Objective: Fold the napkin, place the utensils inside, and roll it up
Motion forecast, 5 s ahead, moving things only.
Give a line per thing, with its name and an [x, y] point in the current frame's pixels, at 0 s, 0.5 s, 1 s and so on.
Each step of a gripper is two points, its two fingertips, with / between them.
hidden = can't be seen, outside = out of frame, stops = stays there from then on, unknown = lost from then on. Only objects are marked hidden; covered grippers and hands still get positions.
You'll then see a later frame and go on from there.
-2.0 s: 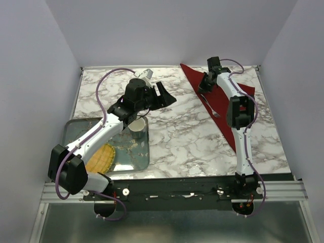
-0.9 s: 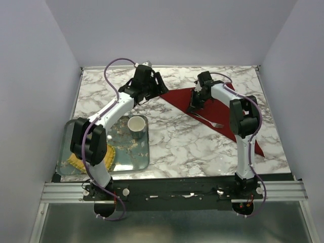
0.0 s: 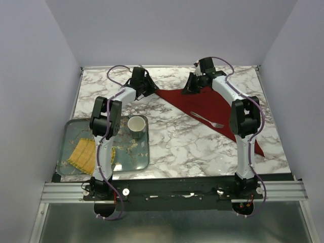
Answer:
dark red cloth napkin: [217, 110] [217, 110] [217, 110] [217, 111] [219, 111] [222, 112] [225, 113] [227, 114] stops
robot's left gripper: [153, 91]/[158, 88] [152, 93]/[156, 89] [152, 94]/[156, 90] [155, 92]/[155, 92] [176, 87]/[176, 87] [214, 110]/[214, 110] [219, 113]/[219, 113] [221, 116]/[221, 116] [222, 121]/[222, 121] [224, 123]/[224, 123] [224, 123]/[224, 123]
robot's right gripper: [181, 94]/[181, 94] [183, 99]/[183, 99] [186, 99]/[186, 99] [194, 98]/[194, 98] [221, 110]/[221, 110] [249, 112]/[249, 112] [247, 113]/[247, 113] [246, 114]/[246, 114] [245, 114]/[245, 114] stops

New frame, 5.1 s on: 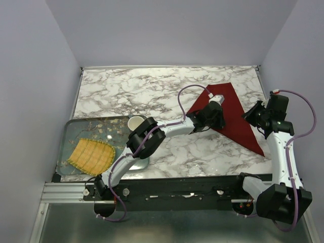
dark red cloth napkin: [227, 114] [227, 114] [227, 114] [227, 114] [224, 113] [219, 109] [216, 107] stops
robot's left gripper: [224, 124]/[225, 124] [222, 115]/[234, 117] [190, 96]/[202, 100] [184, 101]/[195, 103] [184, 102]/[195, 103] [184, 109]/[194, 109] [185, 110]/[195, 109] [187, 110]/[196, 109] stops
robot's right gripper: [243, 116]/[243, 116] [248, 128]/[251, 133] [254, 143]/[257, 158] [257, 144]/[259, 157] [258, 148]/[258, 148] [243, 111]/[243, 111] [225, 106]/[225, 106] [230, 105]/[230, 105] [225, 109]/[225, 109] [214, 107]/[215, 107] [203, 106]/[203, 106]

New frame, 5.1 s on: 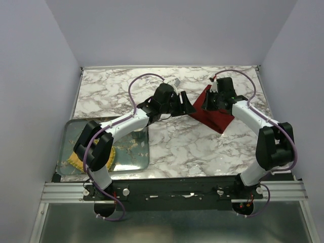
robot's left gripper: [187, 112]/[196, 111] [185, 114]/[194, 112] [184, 114]/[193, 112] [190, 108]/[198, 107] [192, 114]/[197, 114] [192, 114]/[198, 114] [208, 113]/[212, 113] [205, 111]/[209, 111] [202, 110]/[206, 110] [181, 111]/[186, 110] [172, 108]/[177, 106]
robot's right gripper: [202, 107]/[202, 107] [200, 108]/[201, 108] [198, 108]/[200, 108] [205, 113]/[212, 114] [211, 123]/[214, 123] [227, 113]/[231, 115] [237, 108]/[237, 108] [234, 107]/[234, 107] [234, 100]/[234, 101] [206, 107]/[213, 105] [207, 124]/[213, 120]

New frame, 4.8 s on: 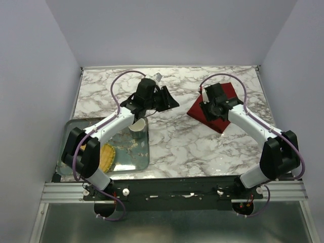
dark red cloth napkin: [216, 107] [216, 107] [216, 107] [216, 107] [216, 107] [216, 107] [216, 106] [214, 107] [207, 111] [205, 113] [205, 113]
robot's left gripper: [174, 106]/[179, 105] [172, 106]/[177, 104] [172, 107]/[176, 106] [172, 107]/[177, 106] [172, 108]/[176, 106] [172, 108]/[176, 106] [171, 109]/[176, 107] [170, 113]/[176, 111] [170, 118]/[177, 115] [174, 121]/[183, 115] [176, 121]/[183, 115]
robot's right gripper: [208, 118]/[214, 115] [208, 128]/[214, 124] [207, 127]/[213, 121] [206, 126]/[212, 121] [207, 126]/[210, 123] [207, 126]/[211, 122] [207, 124]/[208, 123] [204, 123]/[204, 123] [192, 124]/[192, 124] [189, 126]/[189, 126] [188, 126]/[188, 126]

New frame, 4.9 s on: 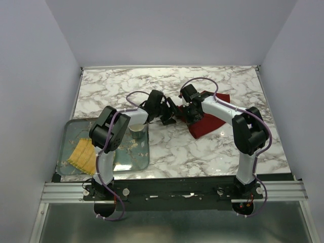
robot's left gripper: [176, 121]/[183, 114] [178, 119]/[183, 115] [180, 118]/[180, 118] [180, 118]/[180, 118] [181, 118]/[181, 118] [181, 118]/[181, 118] [180, 117]/[180, 117] [180, 117]/[180, 117] [177, 117]/[181, 114] [175, 114]/[183, 111] [176, 119]/[184, 115]

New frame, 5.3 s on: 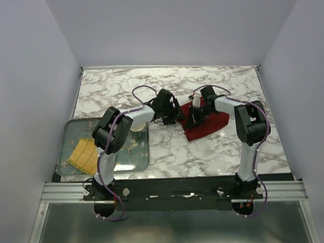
robot's left gripper: [176, 122]/[185, 118] [180, 119]/[184, 117] [181, 119]/[181, 119] [181, 119]/[181, 119] [181, 119]/[181, 119] [180, 119]/[180, 119] [178, 119]/[178, 119] stops
robot's right gripper: [186, 128]/[186, 128] [186, 128]/[186, 128] [185, 128]/[186, 128] [183, 129]/[190, 127] [181, 135]/[189, 131] [185, 133]/[188, 131] [184, 132]/[184, 132] [181, 133]/[181, 133] [178, 133]/[181, 132] [177, 129]/[184, 127] [176, 128]/[185, 125]

